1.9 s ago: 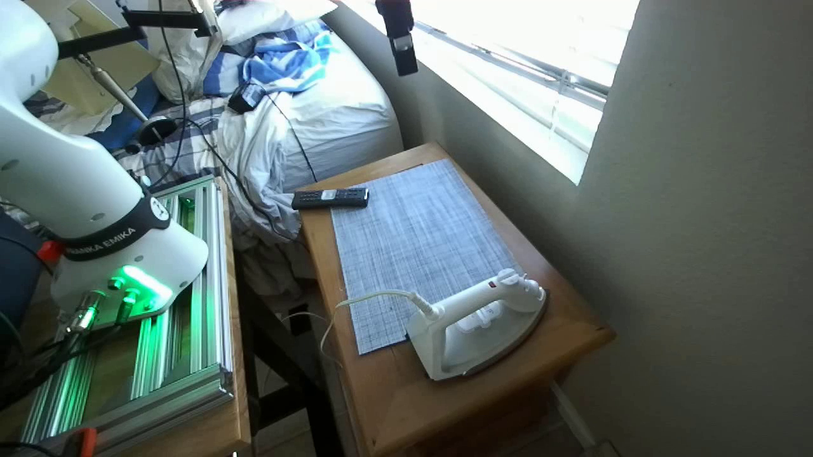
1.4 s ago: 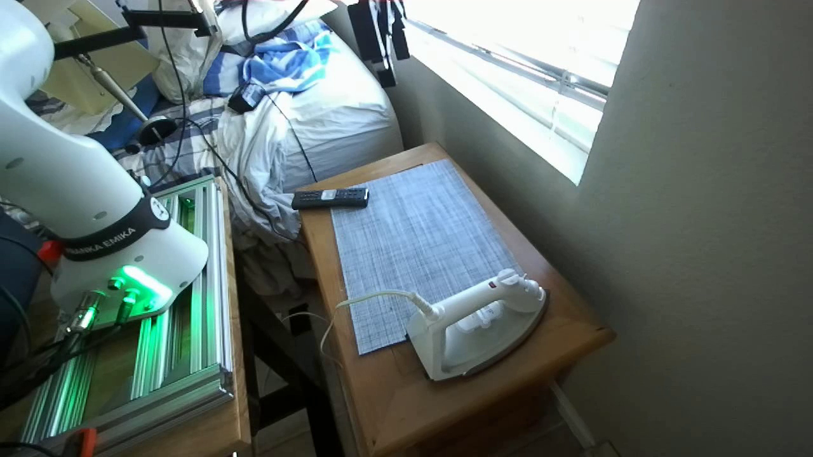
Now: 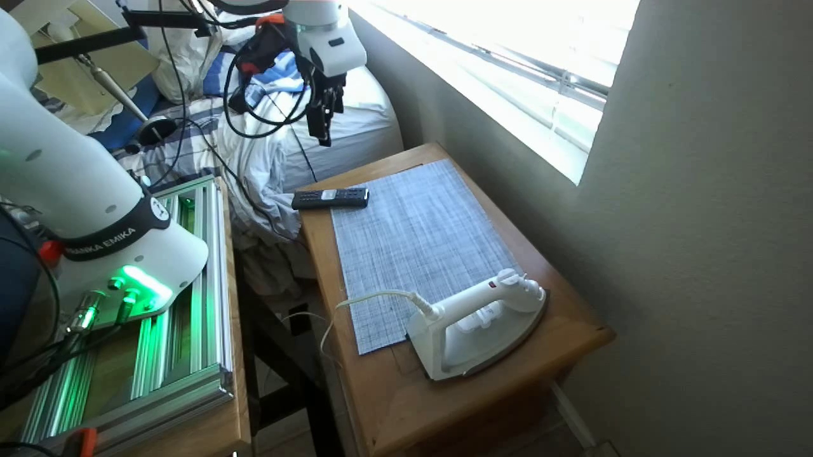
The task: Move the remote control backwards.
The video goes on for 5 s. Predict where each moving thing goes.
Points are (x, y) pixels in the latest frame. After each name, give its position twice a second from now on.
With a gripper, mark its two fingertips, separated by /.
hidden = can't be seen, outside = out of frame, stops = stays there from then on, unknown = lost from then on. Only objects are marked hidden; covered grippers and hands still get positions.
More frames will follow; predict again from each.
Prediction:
gripper: (327, 144)/(339, 114) (315, 164)/(325, 135) (311, 171)/(320, 141) (303, 189)/(315, 160) (303, 192)/(315, 164) (308, 200)/(319, 172) (316, 202)/(324, 176) (323, 211)/(330, 189) (326, 209)/(331, 194) (328, 199)/(332, 184) (341, 186)/(346, 169)

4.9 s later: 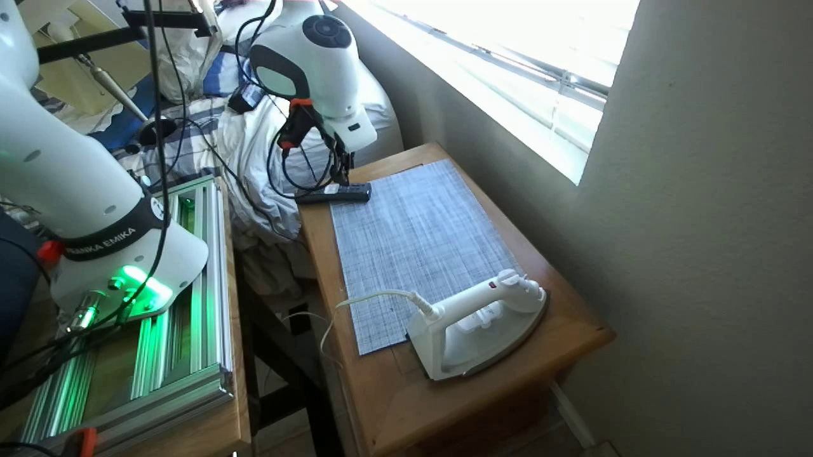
black remote control: (333, 193) (333, 193) (333, 193) (333, 193) (333, 193) (335, 191) (345, 183) (355, 174) (365, 165) (374, 162) (398, 156)
gripper: (344, 185)/(349, 168) (319, 193)/(325, 171) (313, 196)/(321, 171) (324, 195)/(331, 169) (330, 200)/(337, 178) (332, 203)/(336, 187) (333, 201)/(336, 187) (346, 188)/(351, 172) (363, 173)/(372, 157) (366, 172)/(376, 156) (392, 165)/(406, 150)

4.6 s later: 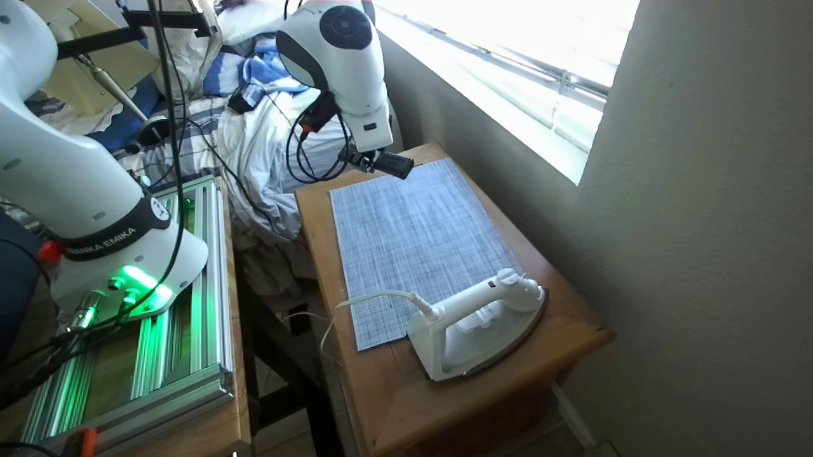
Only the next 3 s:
black remote control: (376, 161) (403, 155) (415, 153) (420, 162) (418, 171) stops
gripper: (371, 170)/(381, 154) (395, 163)/(409, 149) (406, 155)/(421, 144) (410, 166)/(427, 157) (409, 175)/(425, 166) (405, 171)/(429, 156) (402, 157)/(431, 137)

